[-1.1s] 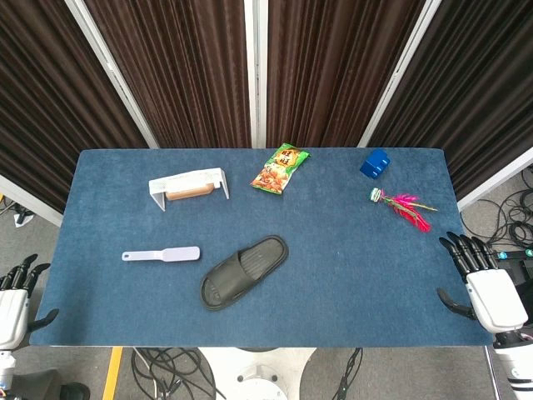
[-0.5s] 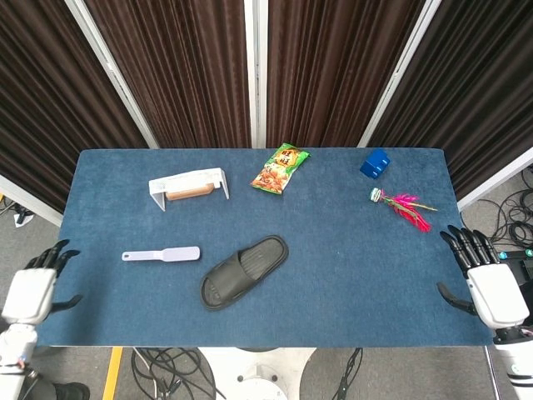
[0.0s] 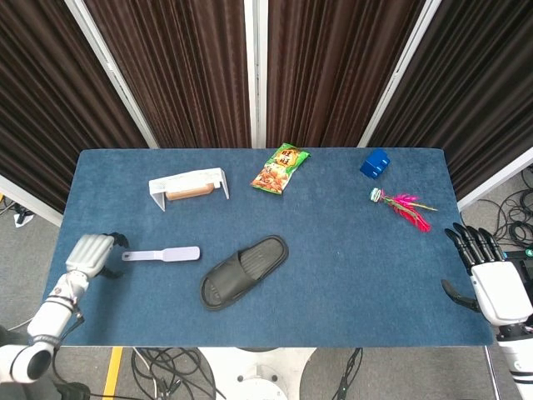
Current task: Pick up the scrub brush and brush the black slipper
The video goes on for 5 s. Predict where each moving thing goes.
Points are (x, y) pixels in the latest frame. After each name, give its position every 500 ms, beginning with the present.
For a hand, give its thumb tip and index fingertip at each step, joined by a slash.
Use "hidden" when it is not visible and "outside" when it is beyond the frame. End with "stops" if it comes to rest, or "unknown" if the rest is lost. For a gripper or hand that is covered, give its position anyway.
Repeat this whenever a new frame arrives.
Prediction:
lavender scrub brush: (162, 254) (162, 254) (163, 254) (170, 256) (173, 257) (173, 251) (171, 242) (171, 246) (186, 288) (198, 289) (204, 286)
left robot hand: (122, 274)/(127, 246) (135, 272)/(140, 248) (144, 274)/(149, 250) (152, 279)/(156, 253) (157, 282)/(159, 257) (162, 271)/(158, 251) (162, 258)/(157, 242) (158, 257)/(159, 244) (167, 293)/(175, 279) (179, 293)/(187, 279) (186, 290)/(193, 276)
right robot hand: (442, 280)/(446, 230) (445, 282)/(449, 232) (448, 283)/(452, 233) (450, 284)/(454, 234) (453, 285)/(458, 235) (452, 285)/(457, 235) (438, 286)/(438, 237) (390, 286)/(376, 240) (306, 280)/(275, 244) (277, 273)/(246, 245) (278, 270)/(247, 240)

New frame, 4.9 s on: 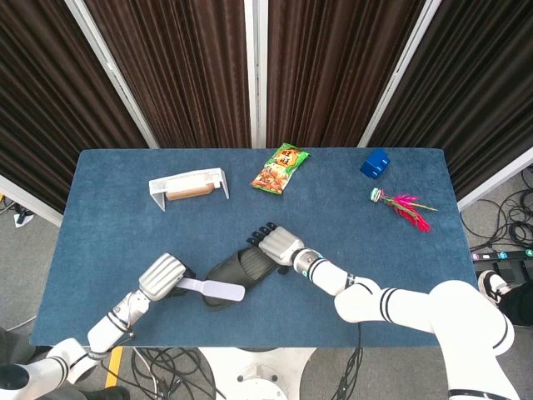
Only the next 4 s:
lavender scrub brush: (204, 287) (205, 283) (207, 276) (207, 286) (207, 284) (204, 271) (196, 283) (169, 258) (176, 264)
left robot hand: (186, 292)/(193, 277) (186, 279)/(194, 264) (188, 271)/(195, 257) (189, 280)/(197, 267) (194, 283)/(201, 270) (192, 273)/(198, 259) (183, 284)/(190, 271) (161, 266)/(159, 250) (166, 268)/(161, 231)
right robot hand: (278, 271)/(247, 240) (275, 268)/(248, 242) (275, 268)/(249, 243) (275, 268)/(249, 243) (275, 268)/(249, 243) (275, 268)/(248, 242) (275, 268)/(247, 241) (293, 263)/(261, 224) (346, 253)/(321, 203)

